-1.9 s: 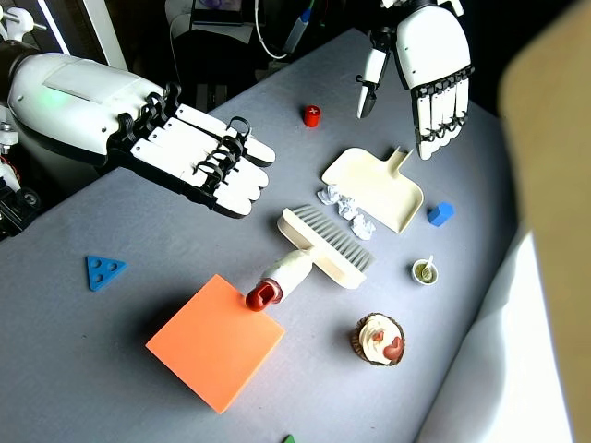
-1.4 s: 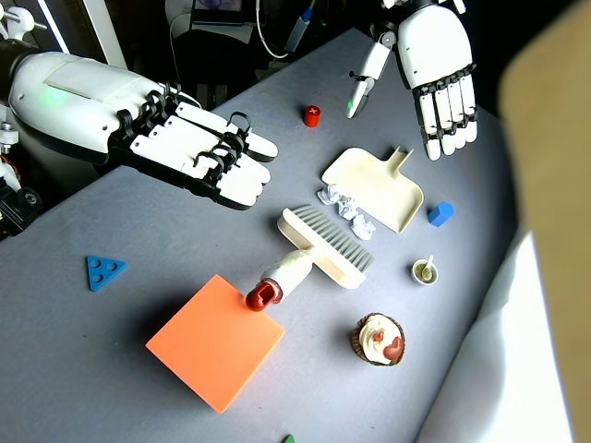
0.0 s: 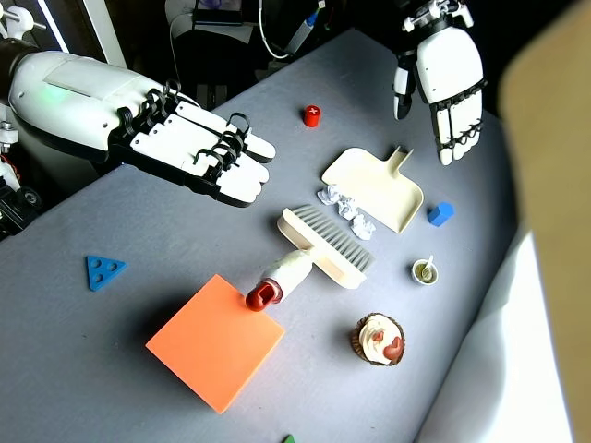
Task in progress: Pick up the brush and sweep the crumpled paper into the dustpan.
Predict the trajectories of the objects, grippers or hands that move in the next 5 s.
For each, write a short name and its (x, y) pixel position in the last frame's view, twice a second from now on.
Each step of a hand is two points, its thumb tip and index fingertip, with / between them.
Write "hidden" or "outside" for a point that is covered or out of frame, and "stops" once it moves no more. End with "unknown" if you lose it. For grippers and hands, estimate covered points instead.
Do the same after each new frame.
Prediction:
cream dustpan: (375, 188) (375, 188) (375, 188) (375, 188) (375, 188) (375, 188) (375, 188) (375, 188) (375, 188) (365, 176) (362, 173)
right robot hand: (400, 117)/(446, 162) (392, 123)/(436, 167) (390, 130)/(431, 173) (386, 138)/(426, 179) (382, 142)/(420, 184) (380, 144)/(418, 183) (379, 146)/(416, 183) (380, 146)/(416, 183) (385, 148)/(416, 182) (388, 146)/(401, 167) (389, 145)/(396, 163)

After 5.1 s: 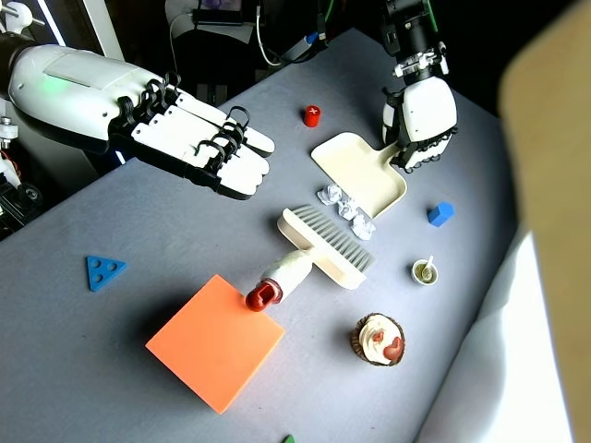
cream dustpan: (362, 173) (369, 177) (378, 173) (380, 177) (380, 180) (384, 181) (388, 188) (391, 189) (394, 191) stops
left robot hand: (184, 156)/(248, 195) (184, 154)/(250, 189) (181, 191)/(257, 200) (180, 236)/(268, 228) (199, 256)/(278, 266) (233, 261)/(306, 282) (257, 274)/(330, 297) (268, 271)/(344, 293) (279, 269)/(357, 289) (277, 274)/(347, 296) (274, 284)/(307, 314)
right robot hand: (389, 145)/(396, 163) (395, 148)/(403, 166) (410, 147)/(416, 165) (413, 150)/(419, 166) (413, 151)/(420, 168) (417, 153)/(425, 169) (422, 158)/(429, 176) (425, 160)/(433, 177) (428, 161)/(436, 178) stops

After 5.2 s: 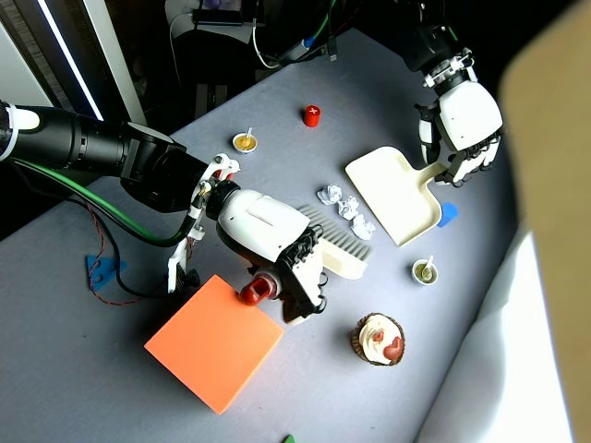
cream brush with red handle tip: (309, 252) (307, 247) (304, 238) (301, 229) (298, 221) (290, 217) (292, 206) (304, 204) (317, 204) (326, 204) (339, 198)
left robot hand: (272, 288)/(291, 321) (268, 301)/(257, 299) (271, 293)/(257, 281) (273, 286)/(257, 264) (276, 278)/(258, 246) (262, 274)/(250, 241) (262, 261)/(255, 229) (275, 255)/(273, 228) (291, 254)/(289, 227) (301, 253)/(297, 227) (315, 246)/(308, 218)

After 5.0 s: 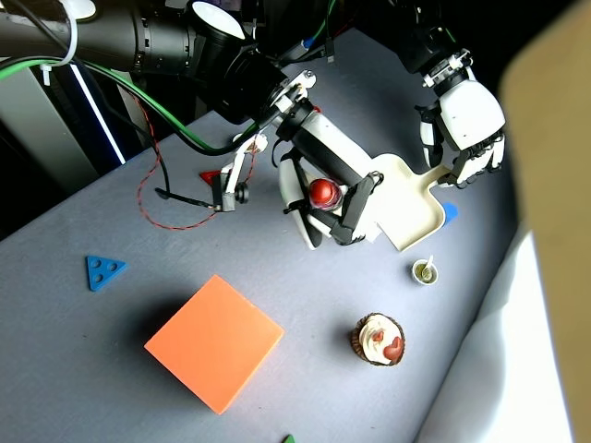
cream brush with red handle tip: (339, 198) (339, 203) (340, 207) (340, 197) (339, 193) (352, 194) (368, 192) (383, 188) (382, 187) (360, 194) (312, 195)
cream dustpan: (399, 199) (398, 199) (398, 199) (392, 199) (390, 200) (387, 200) (384, 200) (382, 201) (383, 201) (386, 200) (389, 196)
left robot hand: (315, 246)/(308, 218) (314, 252)/(309, 225) (314, 258)/(309, 232) (318, 245)/(313, 216) (319, 240)/(314, 209) (330, 244)/(326, 215) (348, 241)/(341, 213) (363, 237)/(355, 210) (363, 239)/(353, 212) (339, 252)/(327, 232) (287, 246)/(274, 239)
right robot hand: (433, 166)/(442, 182) (433, 166)/(442, 182) (432, 166)/(441, 182) (427, 167)/(436, 183) (425, 168)/(434, 185) (422, 169)/(431, 185) (421, 169)/(429, 186) (419, 169)/(428, 186) (419, 169)/(428, 186) (422, 168)/(430, 184) (424, 164)/(433, 180)

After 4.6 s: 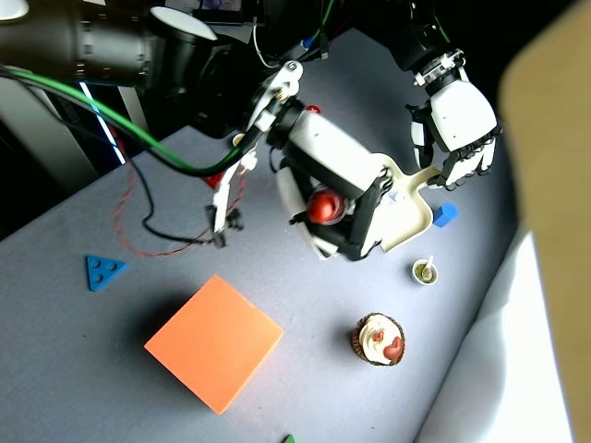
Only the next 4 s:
cream brush with red handle tip: (349, 197) (303, 195) (295, 180) (295, 186) (290, 226) (298, 231) (299, 234) stops
left robot hand: (326, 256)/(314, 241) (277, 244)/(264, 239) (278, 233)/(256, 221) (275, 239)/(255, 232) (255, 278)/(269, 288) (253, 267)/(339, 282) (231, 248)/(314, 275) (210, 226)/(290, 262) (192, 199)/(271, 232)
right robot hand: (423, 167)/(431, 183) (425, 163)/(434, 179) (423, 168)/(445, 181) (409, 171)/(470, 201) (410, 172)/(467, 202) (401, 173)/(456, 205) (403, 171)/(460, 201) (406, 168)/(466, 196) (413, 163)/(477, 189)

